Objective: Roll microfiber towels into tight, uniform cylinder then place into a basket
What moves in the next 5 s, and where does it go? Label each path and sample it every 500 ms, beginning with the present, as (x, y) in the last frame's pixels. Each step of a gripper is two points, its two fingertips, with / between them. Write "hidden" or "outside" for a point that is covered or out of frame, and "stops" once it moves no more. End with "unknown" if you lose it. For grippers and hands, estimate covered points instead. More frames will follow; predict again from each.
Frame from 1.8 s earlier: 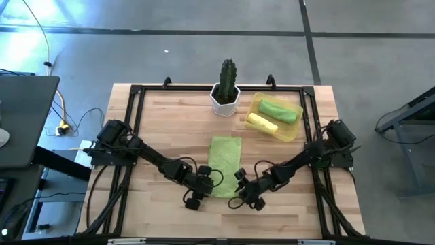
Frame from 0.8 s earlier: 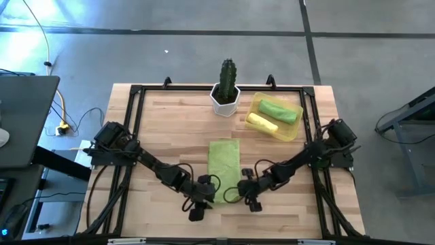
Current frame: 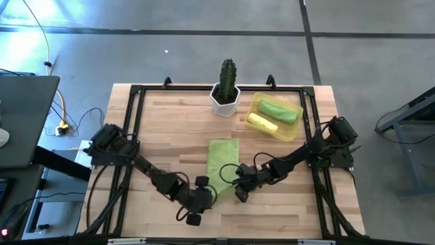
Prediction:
light green microfiber towel: (222, 169) (224, 167) (225, 166) (225, 165) (226, 164) (226, 166) (226, 167) (225, 167) (225, 168) (224, 173) (223, 178)
robot's left gripper: (213, 203)/(212, 209) (208, 193)/(206, 200) (214, 198)/(211, 206) (219, 188)/(218, 192) (219, 185)/(218, 190) (216, 185)/(216, 191) (216, 189)/(216, 194) (216, 190)/(217, 195) (216, 189)/(217, 194) (218, 195)/(218, 201) (218, 199)/(217, 207)
robot's right gripper: (234, 188)/(234, 188) (239, 186)/(239, 186) (239, 183)/(239, 183) (240, 185)/(240, 185) (241, 185)/(241, 185) (242, 187)/(243, 184) (242, 203)/(240, 196) (239, 196)/(237, 190) (239, 189)/(238, 183) (240, 188)/(240, 185) (242, 192)/(242, 192)

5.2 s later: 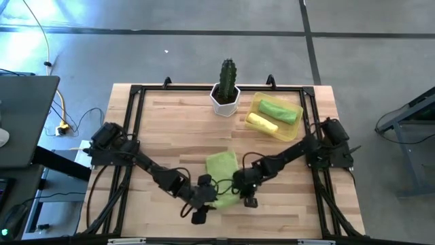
robot's left gripper: (217, 201)/(216, 209) (216, 200)/(215, 208) (219, 198)/(217, 206) (218, 192)/(218, 200) (216, 199)/(216, 200) (214, 200)/(214, 200) (214, 198)/(214, 198) (215, 199)/(215, 199) (214, 200)/(214, 200) (216, 205)/(217, 207) (217, 208)/(217, 212)
robot's right gripper: (241, 198)/(241, 198) (239, 195)/(239, 195) (238, 192)/(238, 192) (237, 192)/(237, 192) (237, 192)/(237, 192) (237, 188)/(236, 184) (241, 190)/(238, 186) (240, 195)/(236, 187) (237, 188)/(236, 186) (240, 198)/(240, 198) (238, 194)/(238, 194)

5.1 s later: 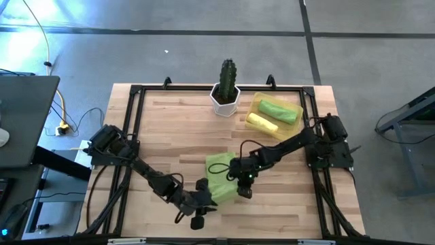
robot's left gripper: (217, 207)/(217, 211) (217, 201)/(217, 204) (216, 195)/(217, 198) (217, 195)/(217, 198) (217, 196)/(217, 197) (217, 196)/(217, 197) (216, 206)/(217, 208) (218, 207)/(218, 209) (217, 208)/(217, 209) (218, 199)/(218, 201) (216, 195)/(216, 196)

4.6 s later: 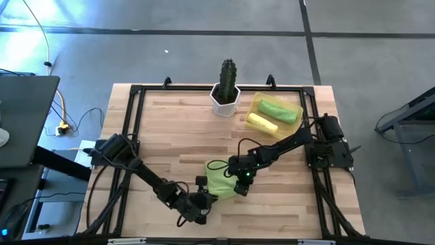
robot's left gripper: (218, 198)/(218, 199) (216, 196)/(216, 197) (214, 203)/(215, 204) (216, 201)/(216, 202) (217, 203)/(217, 204) (215, 212)/(215, 213) (214, 209)/(214, 210) (214, 201)/(214, 203) (217, 195)/(217, 196) (213, 201)/(213, 202) (213, 200)/(213, 201)
robot's right gripper: (237, 192)/(237, 192) (237, 194)/(237, 190) (239, 200)/(236, 195) (237, 199)/(235, 194) (237, 198)/(235, 192) (237, 194)/(237, 193) (237, 201)/(237, 201) (236, 198)/(236, 198) (236, 199)/(236, 198) (240, 203)/(237, 197) (239, 207)/(236, 201)

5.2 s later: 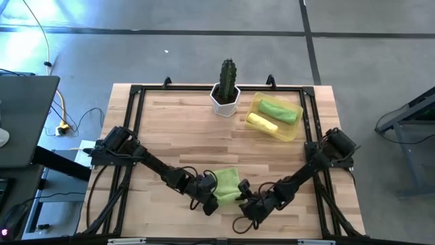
robot's left gripper: (213, 200)/(214, 201) (213, 200)/(214, 201) (214, 209)/(214, 211) (213, 210)/(213, 211) (217, 201)/(216, 203) (217, 197)/(217, 198) (214, 197)/(214, 198) (214, 196)/(214, 197) (214, 197)/(214, 198) (216, 207)/(217, 208) (215, 206)/(215, 207)
robot's right gripper: (238, 206)/(235, 200) (235, 199)/(233, 193) (235, 196)/(234, 192) (236, 200)/(236, 200) (235, 197)/(235, 197) (234, 195)/(234, 195) (235, 194)/(234, 189) (238, 201)/(234, 194) (236, 193)/(234, 187) (235, 190)/(234, 188) (235, 193)/(235, 193)

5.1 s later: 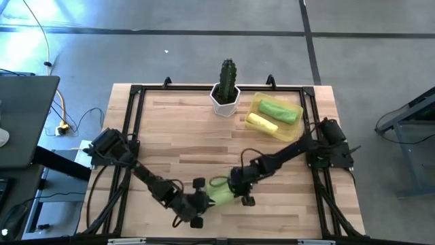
light green microfiber towel: (222, 191) (223, 186) (224, 185) (226, 185) (228, 184) (229, 184) (228, 186) stops
robot's left gripper: (215, 203)/(215, 205) (215, 199)/(215, 200) (219, 197)/(219, 199) (220, 192)/(220, 193) (218, 193)/(219, 194) (220, 197)/(221, 198) (219, 203)/(220, 204) (215, 208)/(215, 210) (213, 209)/(213, 211) (219, 202)/(219, 204) (216, 185)/(216, 186)
robot's right gripper: (235, 196)/(235, 196) (234, 191)/(234, 191) (235, 191)/(235, 191) (236, 192)/(235, 189) (238, 192)/(235, 186) (240, 194)/(238, 188) (238, 190)/(236, 184) (238, 189)/(238, 188) (238, 199)/(237, 199) (238, 190)/(238, 190) (237, 191)/(237, 190)

